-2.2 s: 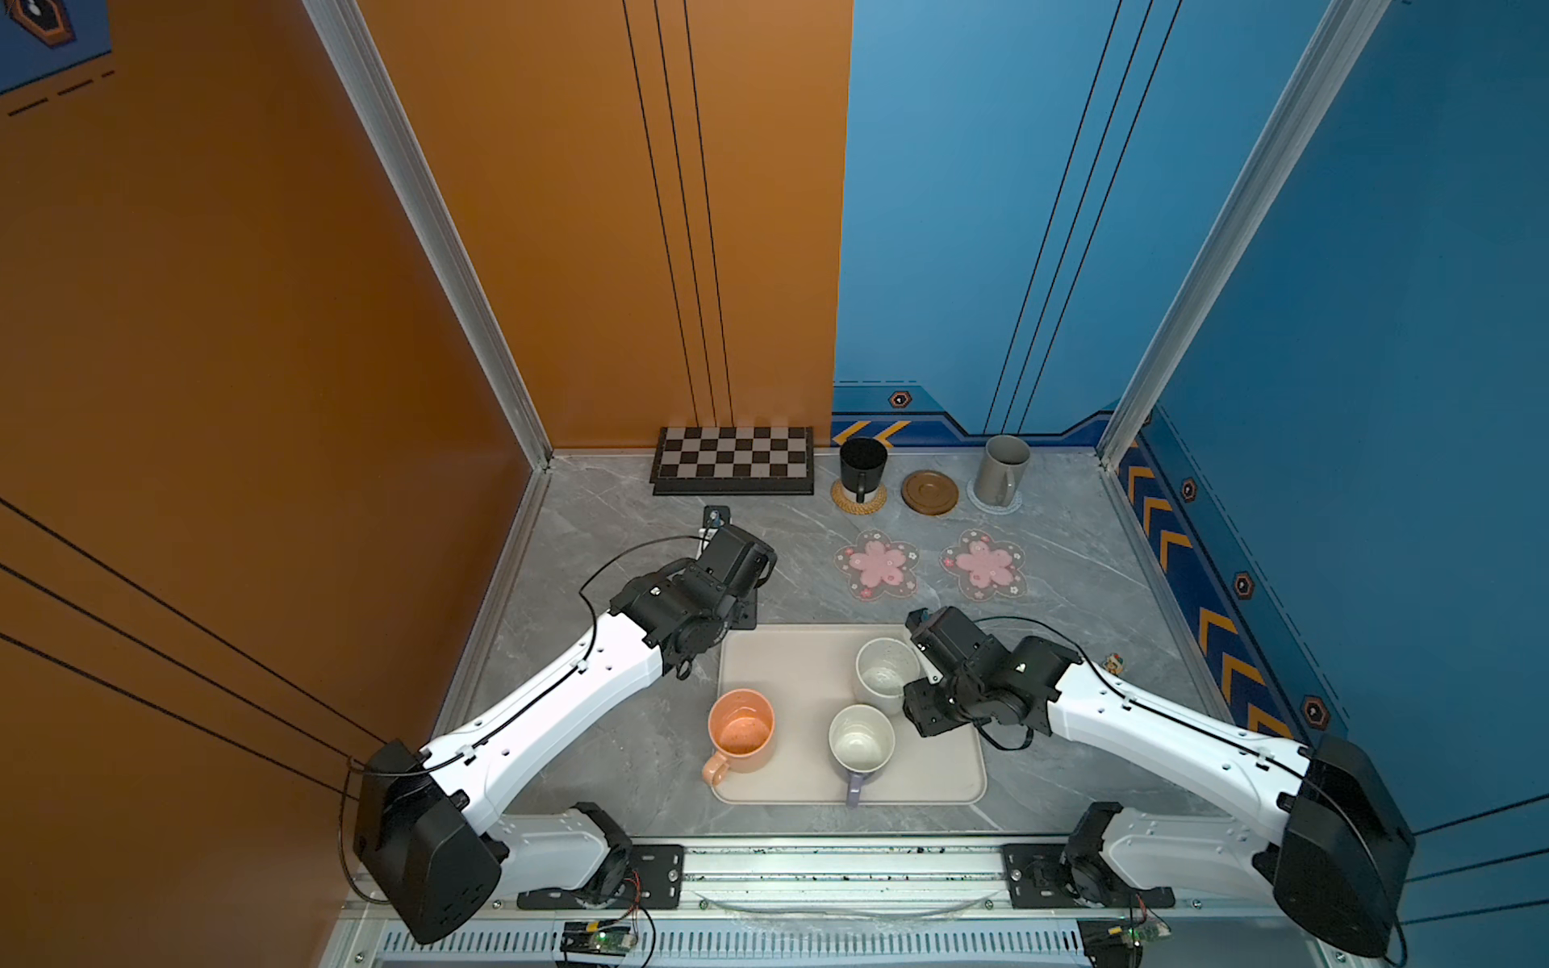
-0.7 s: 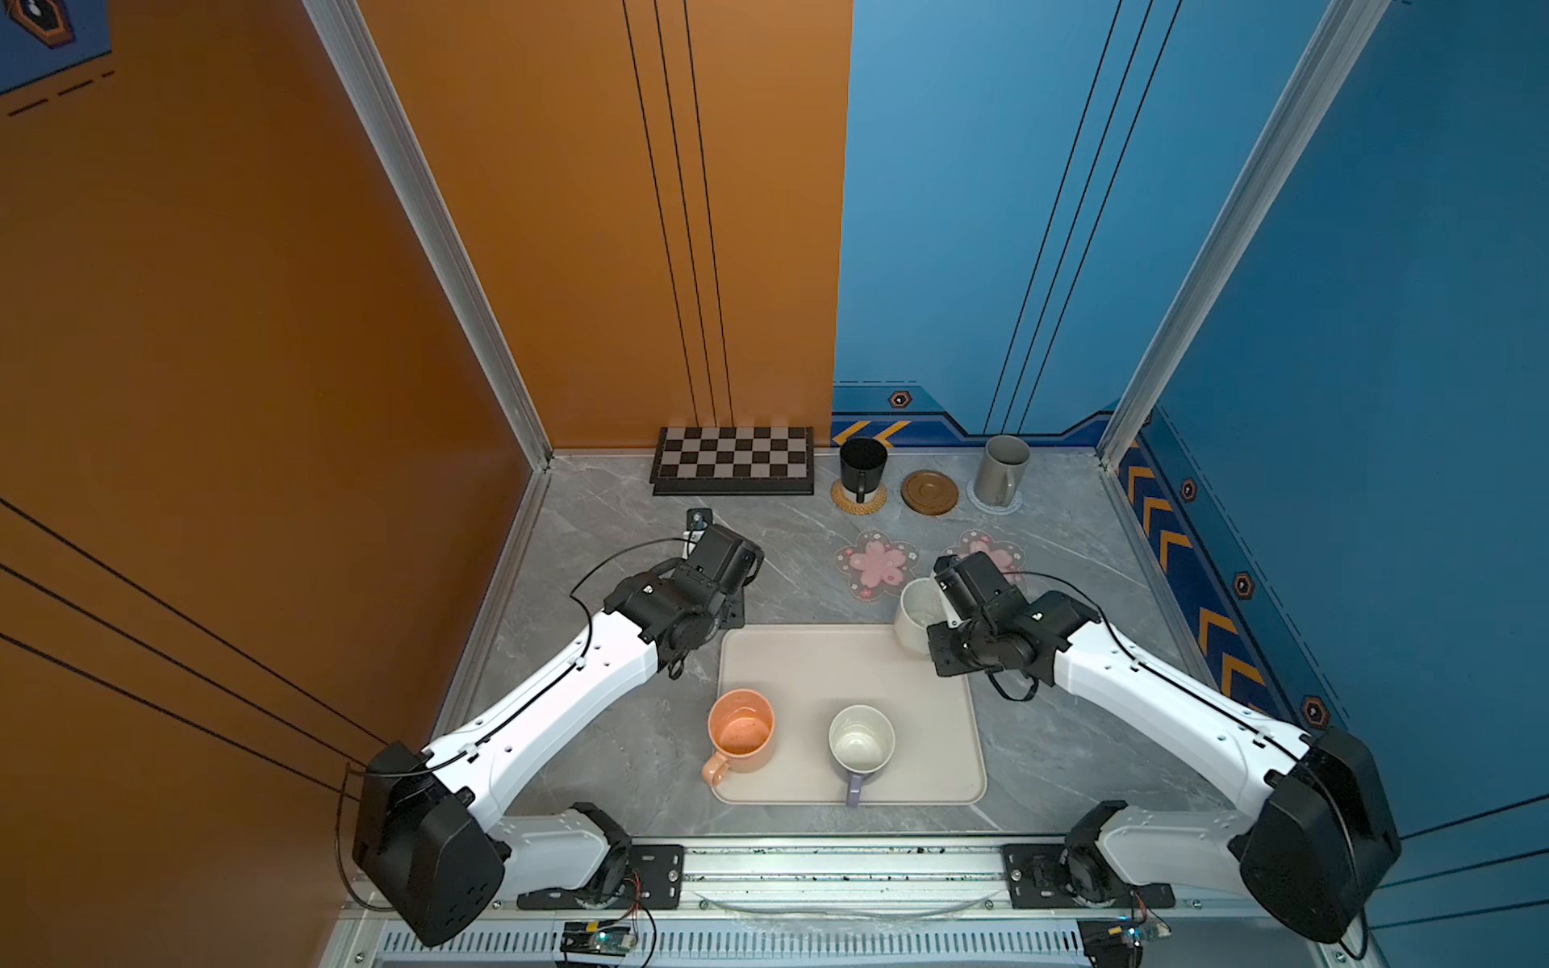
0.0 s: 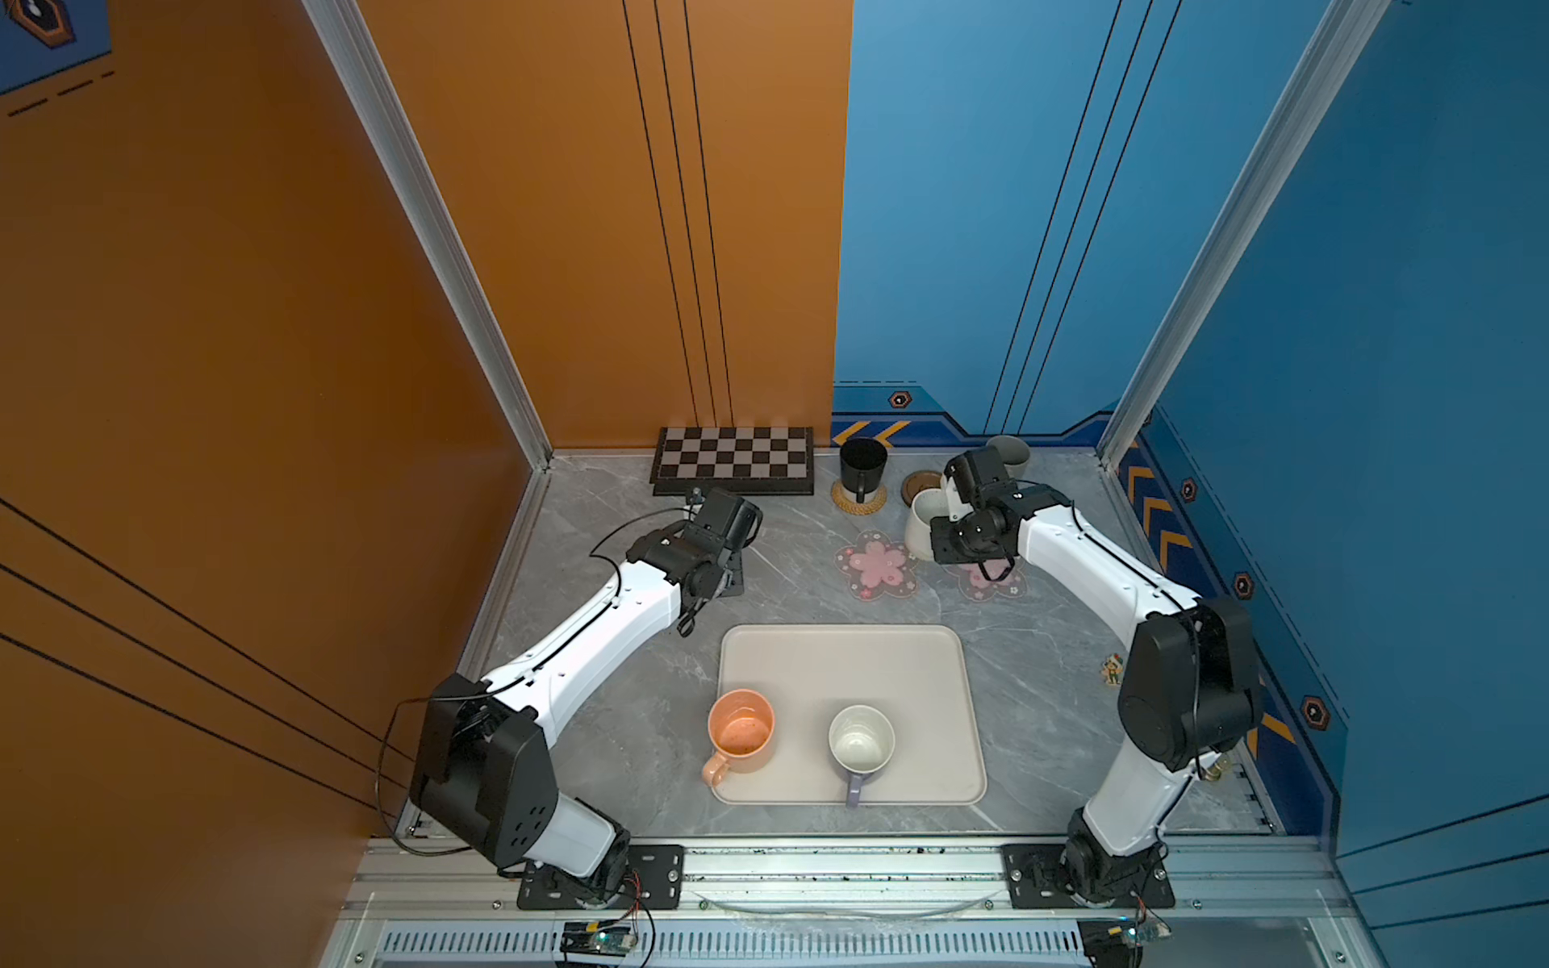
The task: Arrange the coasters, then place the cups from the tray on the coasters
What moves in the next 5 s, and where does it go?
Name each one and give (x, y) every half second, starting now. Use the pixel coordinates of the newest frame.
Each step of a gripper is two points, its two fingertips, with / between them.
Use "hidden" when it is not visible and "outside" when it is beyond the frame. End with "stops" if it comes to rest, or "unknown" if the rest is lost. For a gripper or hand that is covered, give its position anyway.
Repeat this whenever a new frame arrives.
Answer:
white mug: (932, 525) (932, 489) (934, 476) stops
robot's left gripper: (692, 572)/(715, 570) (708, 547)/(727, 545) (718, 542)/(735, 540) (722, 545)/(738, 542) (728, 535)/(744, 532) stops
robot's right gripper: (940, 548)/(949, 547) (938, 507)/(946, 507) (940, 493)/(947, 493) stops

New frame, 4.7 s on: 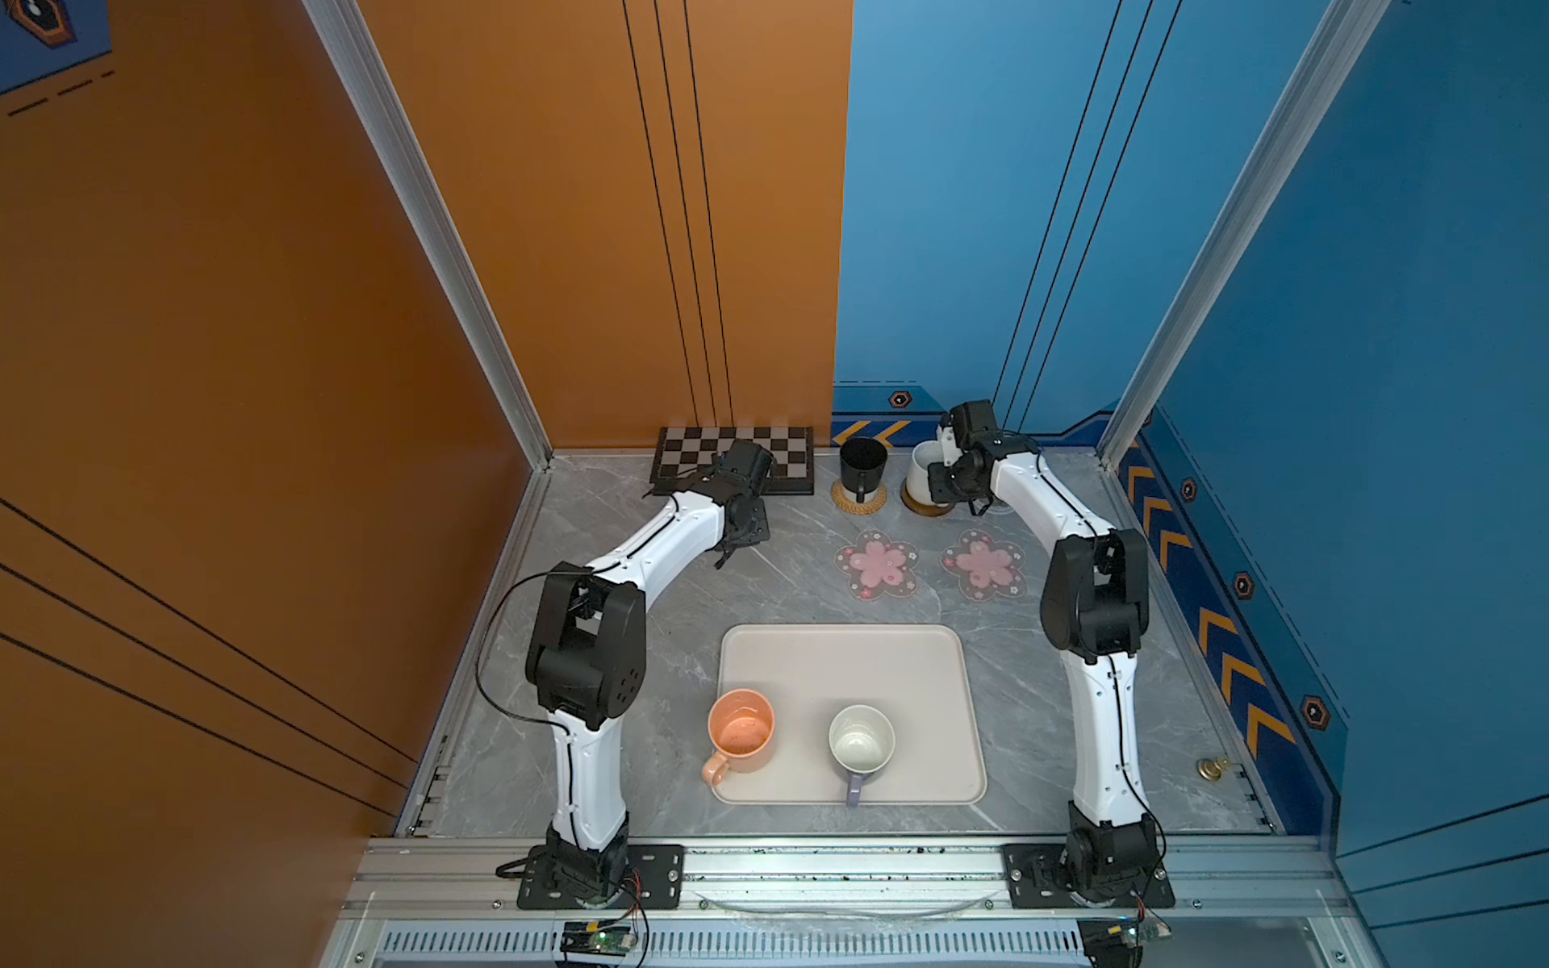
lavender mug with white inside: (862, 745) (862, 745) (862, 745) (862, 745) (862, 745) (862, 745) (863, 743) (867, 739) (871, 734) (874, 729) (882, 715)
robot's left gripper: (729, 534)/(744, 531) (730, 535)/(745, 532) (717, 542)/(735, 539) (690, 577)/(713, 575) (681, 606)/(705, 605) (682, 626)/(706, 626) (680, 634)/(704, 633) (677, 637)/(701, 637) (688, 640)/(710, 640) stops
robot's right gripper: (939, 489)/(946, 489) (930, 487)/(951, 486) (948, 461)/(975, 460) (902, 532)/(932, 526) (874, 664)/(905, 651) (849, 776)/(880, 758) (835, 806)/(863, 791) (857, 794)/(883, 786) (875, 771)/(900, 767) (875, 775)/(886, 772) (878, 769)/(887, 766)

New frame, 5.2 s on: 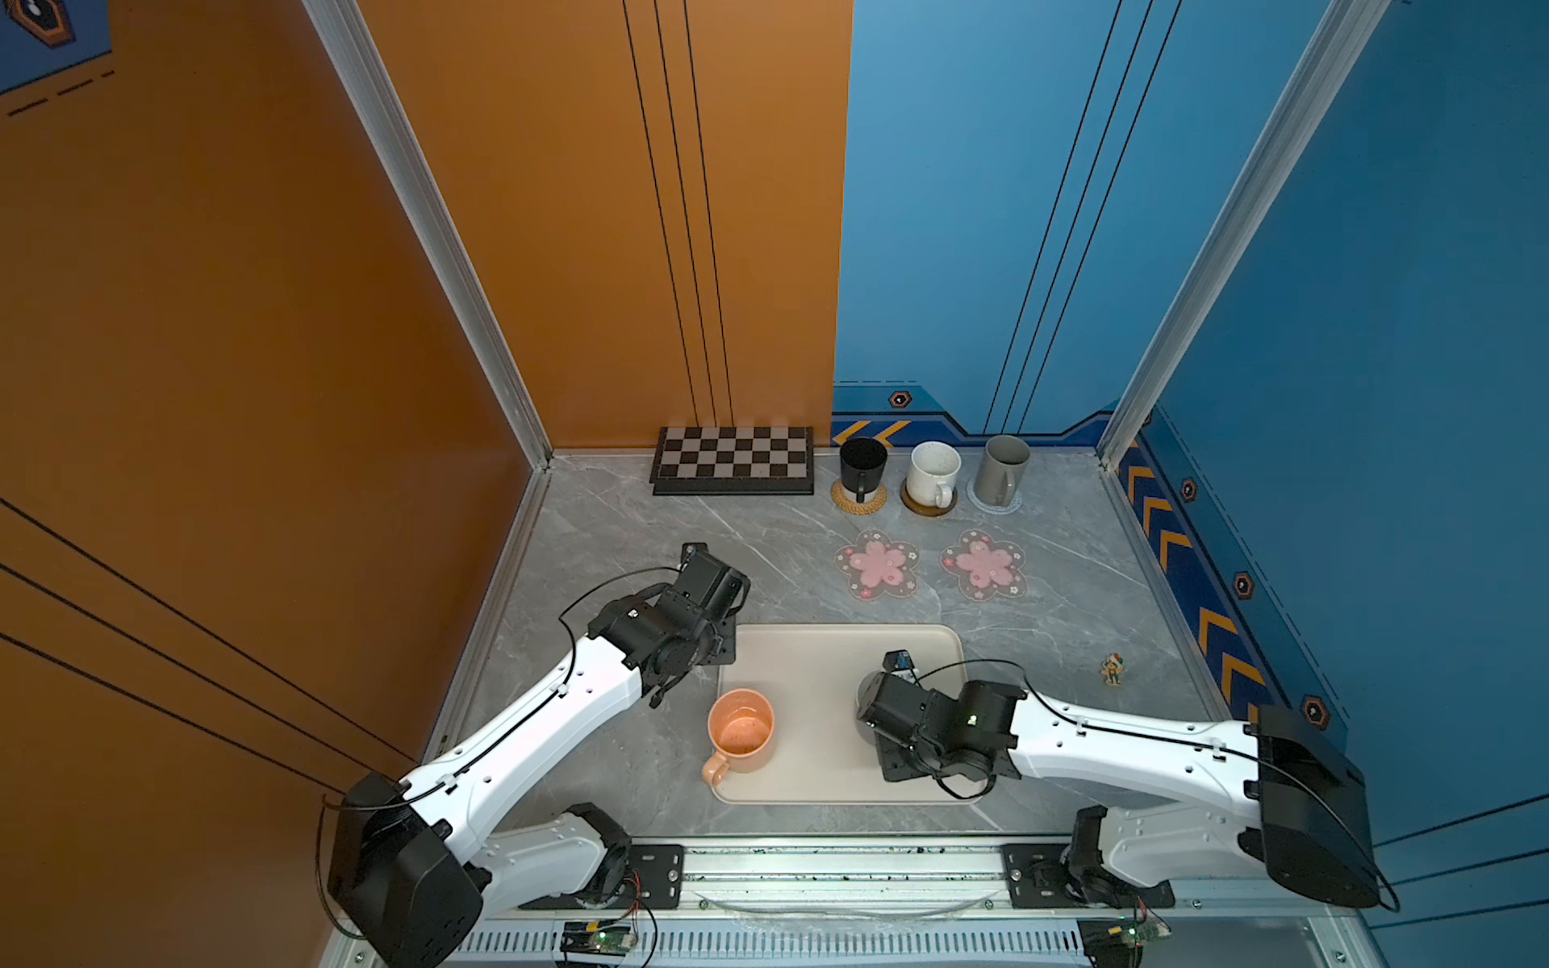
lavender mug with white inside: (886, 709) (934, 669) (975, 630) (987, 599) (1000, 567) (1009, 542) (1005, 539) (1002, 537) (999, 535) (995, 541) (993, 549)
robot's left gripper: (696, 634)/(719, 634) (706, 616)/(729, 615) (712, 605)/(735, 604) (718, 600)/(741, 598) (731, 586)/(753, 585) (731, 570)/(753, 568) stops
robot's right gripper: (890, 753)/(899, 751) (937, 699)/(945, 699) (977, 669)/(986, 670) (999, 623)/(1008, 624) (1011, 596)/(1020, 597) (1012, 571)/(1020, 571) (1007, 573)/(1014, 573) (1006, 567)/(1014, 567) (1001, 561)/(1009, 562) (996, 571)/(1004, 571) (997, 577)/(1005, 578)

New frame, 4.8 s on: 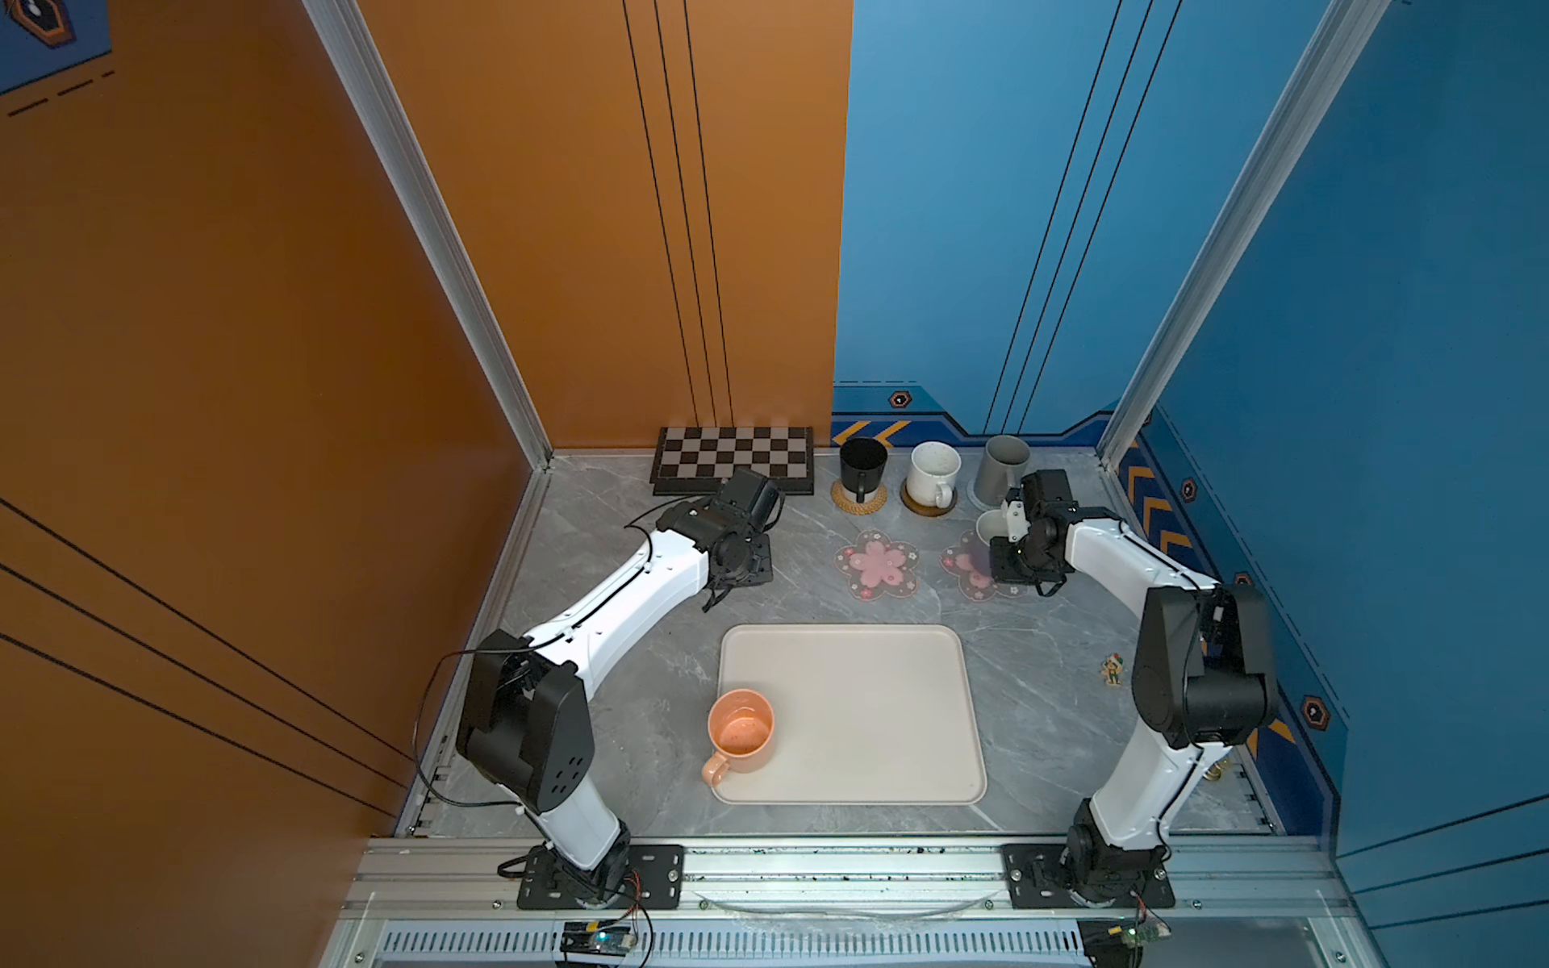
robot's left gripper: (730, 571)/(751, 568) (730, 571)/(751, 568) (727, 576)/(747, 573) (697, 592)/(726, 590) (698, 648)/(730, 649) (698, 740)/(730, 744) (694, 773)/(727, 777) (720, 777)/(751, 781) (733, 775)/(761, 777) stops
robot's right gripper: (997, 572)/(1005, 572) (993, 580)/(1007, 582) (992, 572)/(1015, 575) (1015, 548)/(1043, 553) (1011, 546)/(1044, 553) (1008, 557)/(1043, 566) (1006, 560)/(1042, 569) (1005, 565)/(1041, 574) stops

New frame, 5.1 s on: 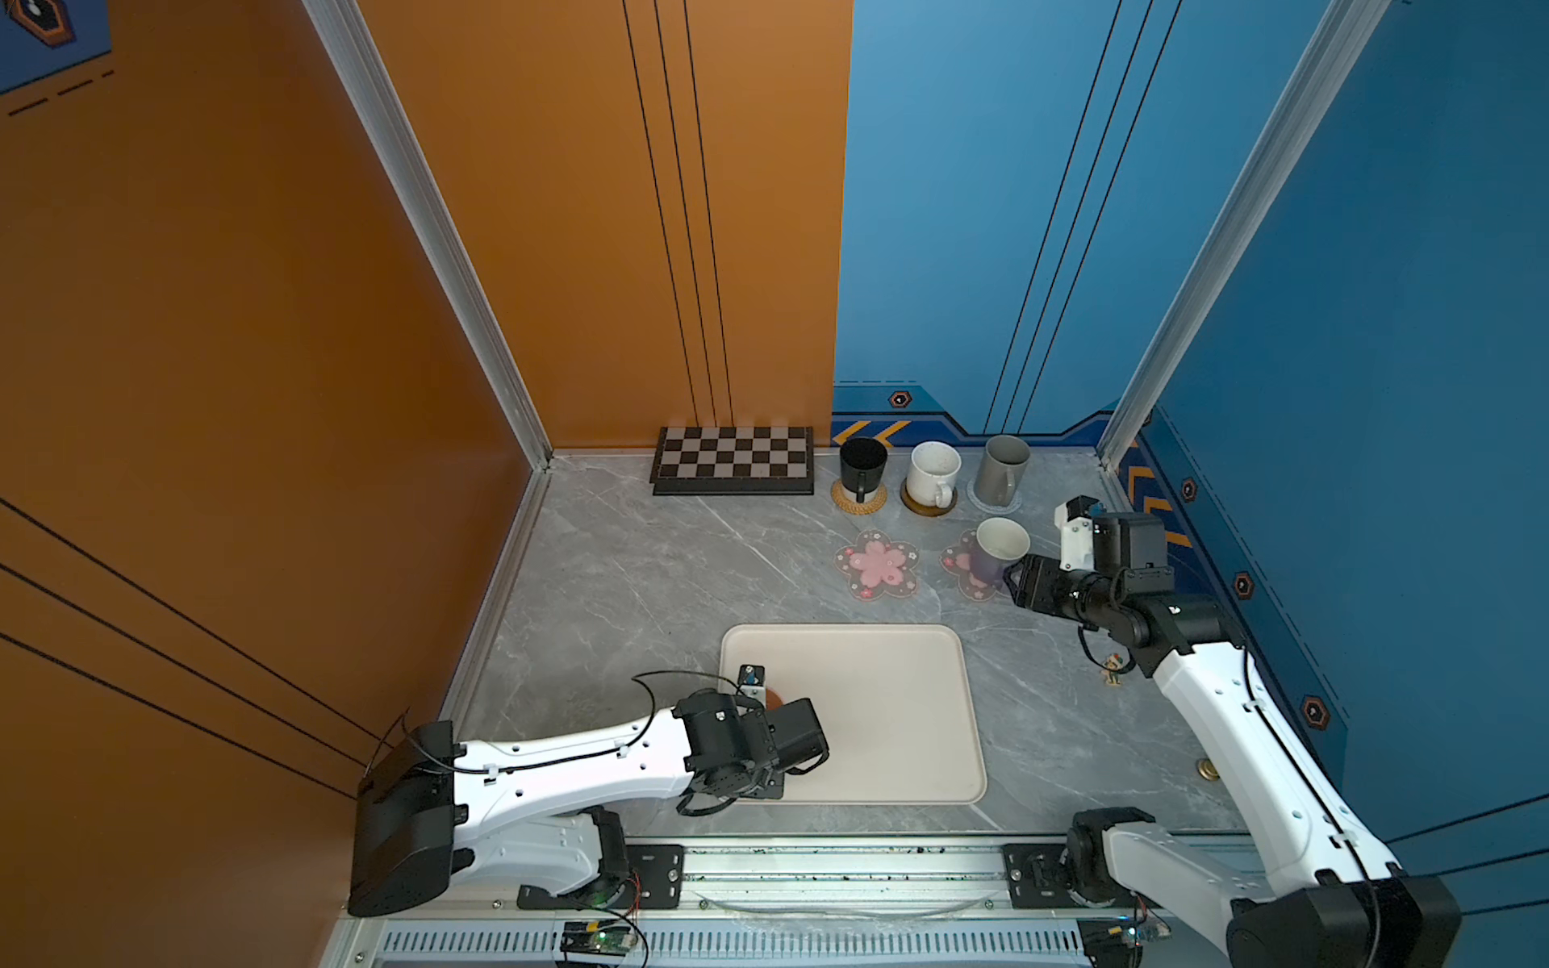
robot's left gripper: (744, 769)/(757, 770) (778, 724)/(790, 727) (830, 671)/(842, 675) (840, 618)/(852, 622) (855, 589)/(865, 591) (861, 570)/(872, 570) (874, 557)/(884, 558) (875, 566)/(885, 566) (879, 563)/(890, 563) (880, 566)/(890, 566) (873, 575)/(894, 574)

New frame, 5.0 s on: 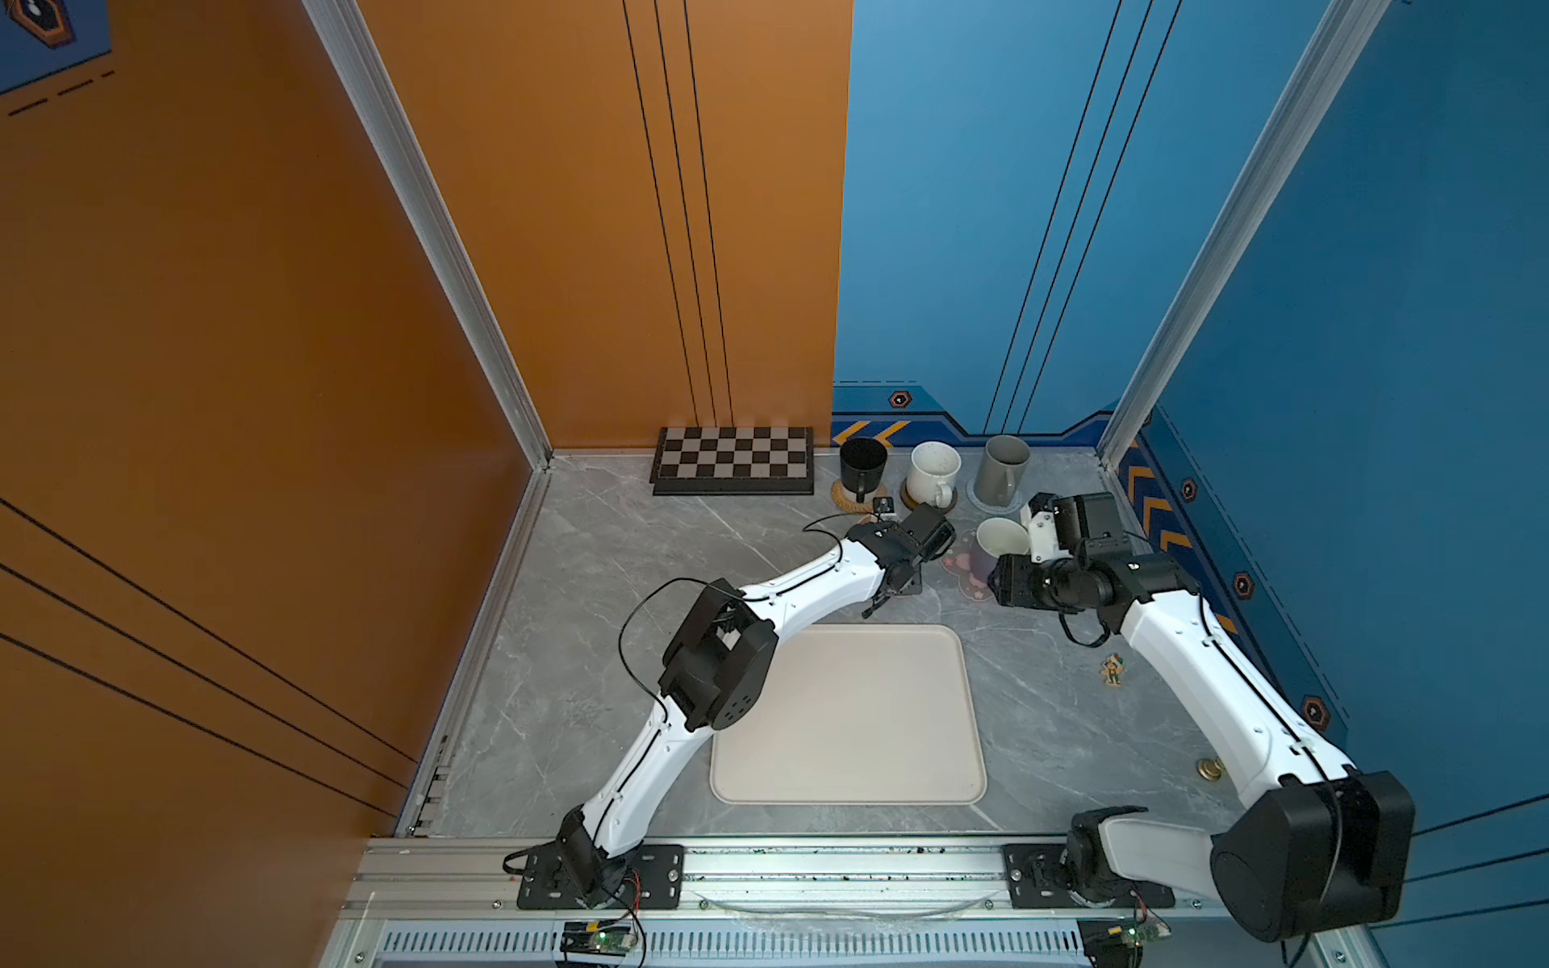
robot's left gripper: (873, 575)/(894, 574) (862, 566)/(894, 566) (813, 574)/(848, 581) (631, 577)/(674, 574) (562, 604)/(619, 589) (547, 613)/(608, 591) (537, 614)/(596, 588) (551, 607)/(610, 584) (570, 593)/(630, 577) (598, 589)/(657, 582) (598, 587)/(656, 581)
robot's right gripper: (989, 582)/(1025, 585) (992, 580)/(1030, 584) (1008, 574)/(1050, 578) (1034, 586)/(1078, 593) (1027, 591)/(1073, 600) (1025, 593)/(1078, 605) (1023, 575)/(1076, 587) (1001, 588)/(1059, 594) (1000, 577)/(1058, 581) stops

